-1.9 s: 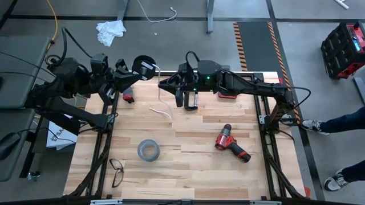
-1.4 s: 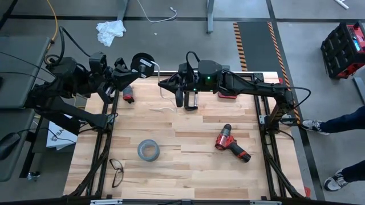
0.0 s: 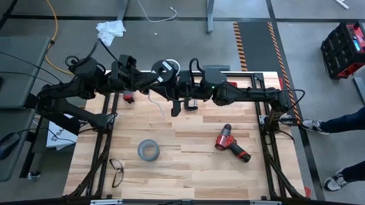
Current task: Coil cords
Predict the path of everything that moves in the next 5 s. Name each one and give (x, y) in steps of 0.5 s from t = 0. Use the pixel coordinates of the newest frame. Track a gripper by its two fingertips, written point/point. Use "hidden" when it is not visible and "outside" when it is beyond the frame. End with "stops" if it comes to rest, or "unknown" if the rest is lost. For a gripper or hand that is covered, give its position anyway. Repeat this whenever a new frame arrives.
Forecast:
black cord spool: (164, 71) (154, 57) (164, 60) (169, 69) (167, 70) (167, 69) (166, 75) (162, 86) (153, 90) (144, 78) (141, 60)
white cord: (159, 86) (157, 88) (159, 91) (160, 94) (160, 93) (160, 91) (162, 92) (162, 92) (160, 90) (161, 87) (159, 74)
robot's left gripper: (159, 76)/(159, 76) (147, 62)/(147, 62) (160, 62)/(160, 62) (169, 74)/(169, 74) (164, 75)/(164, 75) (165, 74)/(165, 74) (161, 80)/(161, 80) (159, 94)/(159, 94) (146, 96)/(146, 96) (140, 84)/(140, 84) (140, 66)/(140, 67)
robot's right gripper: (149, 87)/(149, 87) (150, 91)/(150, 91) (147, 95)/(147, 95) (147, 97)/(147, 97) (149, 93)/(149, 93) (149, 87)/(149, 87) (150, 82)/(150, 82) (151, 75)/(151, 75) (153, 66)/(153, 66) (158, 66)/(158, 65) (161, 69)/(161, 69)

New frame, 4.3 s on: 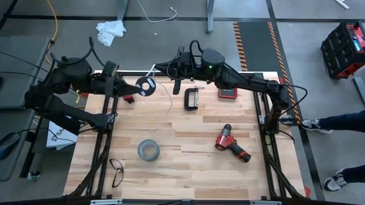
black cord spool: (145, 86) (143, 67) (142, 60) (140, 60) (139, 58) stops
white cord: (161, 93) (160, 79) (160, 73) (161, 72) stops
robot's left gripper: (142, 90)/(142, 90) (138, 73)/(138, 73) (143, 67)/(143, 67) (136, 65)/(136, 65) stops
robot's right gripper: (155, 66)/(155, 66) (161, 69)/(161, 69) (160, 74)/(160, 74) (163, 76)/(165, 71) (165, 69)/(168, 63) (165, 69)/(167, 66) stops

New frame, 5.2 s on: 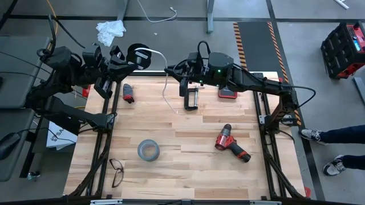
black cord spool: (139, 56) (150, 51) (168, 56) (165, 58) (162, 60) (160, 62) (162, 64) (163, 66) (162, 64) (157, 56) (154, 47)
white cord: (163, 72) (165, 75) (162, 88) (161, 88) (160, 89) (160, 90) (159, 92) (158, 93) (158, 93) (156, 93) (155, 90)
robot's left gripper: (138, 65)/(138, 65) (148, 59)/(148, 59) (165, 62)/(165, 62) (166, 73)/(166, 73) (164, 74)/(164, 74) (156, 66)/(156, 66) (167, 68)/(167, 68) (165, 75)/(165, 75) (158, 68)/(158, 68) (153, 62)/(153, 62) (151, 50)/(151, 50)
robot's right gripper: (165, 70)/(166, 68) (162, 81)/(162, 81) (154, 90)/(154, 90) (152, 90)/(152, 90) (150, 92)/(150, 92) (151, 92)/(151, 92) (149, 94)/(149, 94) (148, 95)/(148, 95) (148, 97)/(148, 97) (148, 100)/(148, 100) (148, 102)/(148, 102)

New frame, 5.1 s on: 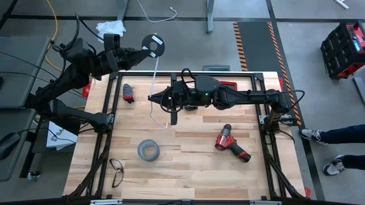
black cord spool: (153, 46) (153, 50) (148, 56) (139, 61) (135, 59) (133, 56) (132, 52) (133, 52) (135, 52) (138, 51) (156, 56)
white cord: (155, 89) (154, 91) (154, 91) (155, 88) (155, 84) (155, 79) (154, 74) (155, 74) (156, 74) (157, 77) (158, 86)
robot's left gripper: (150, 49)/(150, 49) (150, 51)/(150, 51) (147, 64)/(147, 64) (133, 67)/(133, 67) (135, 67)/(135, 67) (130, 63)/(130, 63) (130, 60)/(130, 60) (135, 60)/(135, 60) (134, 60)/(134, 60) (135, 57)/(135, 57) (159, 60)/(159, 60)
robot's right gripper: (148, 101)/(148, 101) (149, 101)/(149, 100) (150, 103)/(150, 100) (151, 92)/(152, 88) (151, 82)/(153, 77) (157, 73)/(159, 69) (157, 72)/(159, 68) (156, 74)/(158, 70) (156, 74)/(158, 70) (157, 75)/(157, 75) (150, 89)/(150, 89)

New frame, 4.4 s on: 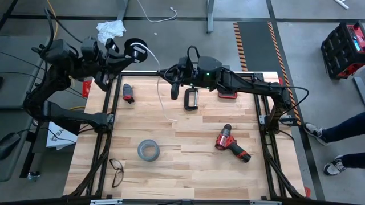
black cord spool: (136, 50) (154, 55) (164, 64) (162, 66) (163, 69) (163, 81) (156, 89) (145, 92) (139, 75) (143, 65) (150, 64)
white cord: (157, 76) (158, 85) (158, 90) (156, 91) (156, 91) (157, 99) (155, 97) (152, 90) (155, 90) stops
robot's left gripper: (135, 58)/(135, 58) (156, 59)/(156, 59) (160, 66)/(160, 66) (159, 70)/(159, 70) (159, 73)/(159, 73) (159, 85)/(159, 85) (152, 99)/(152, 99) (141, 97)/(141, 97) (134, 77)/(134, 77) (142, 70)/(142, 70) (147, 66)/(147, 66)
robot's right gripper: (157, 73)/(157, 73) (151, 87)/(151, 87) (149, 86)/(149, 86) (148, 86)/(148, 86) (148, 85)/(148, 85) (148, 83)/(148, 83) (149, 74)/(149, 74) (150, 70)/(150, 70) (153, 69)/(153, 69) (153, 75)/(153, 75) (153, 78)/(153, 78)

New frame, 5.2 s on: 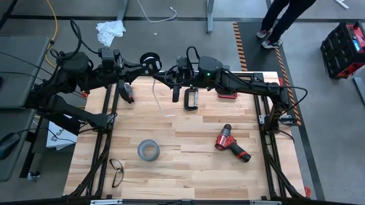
black cord spool: (150, 63) (150, 59) (147, 54) (134, 48) stops
white cord: (156, 88) (157, 84) (158, 81) (158, 73) (155, 72) (156, 74) stops
robot's left gripper: (146, 64)/(146, 64) (146, 63)/(146, 64) (143, 57)/(143, 57) (130, 52)/(130, 52) stops
robot's right gripper: (153, 80)/(153, 80) (152, 80)/(152, 80) (152, 83)/(152, 80) (152, 81)/(153, 79) (154, 72)/(155, 69) (154, 72)/(155, 69) (154, 72)/(155, 71) (155, 73)/(155, 72) (157, 72)/(158, 69) stops

